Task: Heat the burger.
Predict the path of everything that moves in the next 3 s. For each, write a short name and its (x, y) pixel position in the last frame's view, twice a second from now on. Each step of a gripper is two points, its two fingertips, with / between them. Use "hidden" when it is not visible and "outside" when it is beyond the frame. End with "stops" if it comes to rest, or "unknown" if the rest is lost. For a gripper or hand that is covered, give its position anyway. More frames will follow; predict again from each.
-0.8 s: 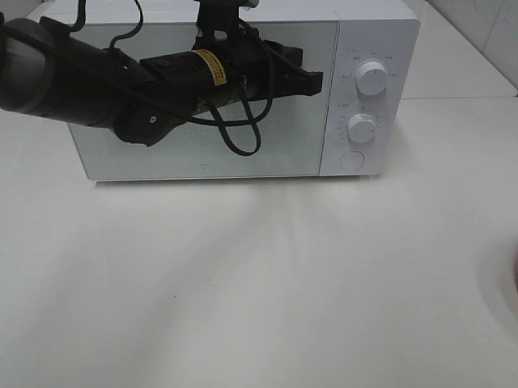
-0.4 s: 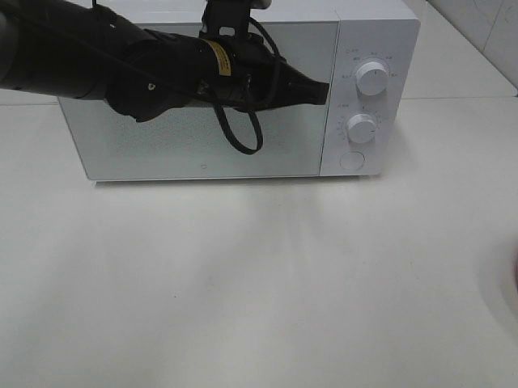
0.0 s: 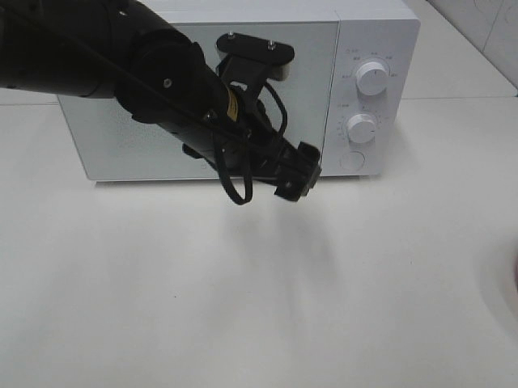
black robot gripper: (295, 197)/(316, 172) (204, 200)/(165, 177) (113, 203)/(14, 181) outside outside outside outside

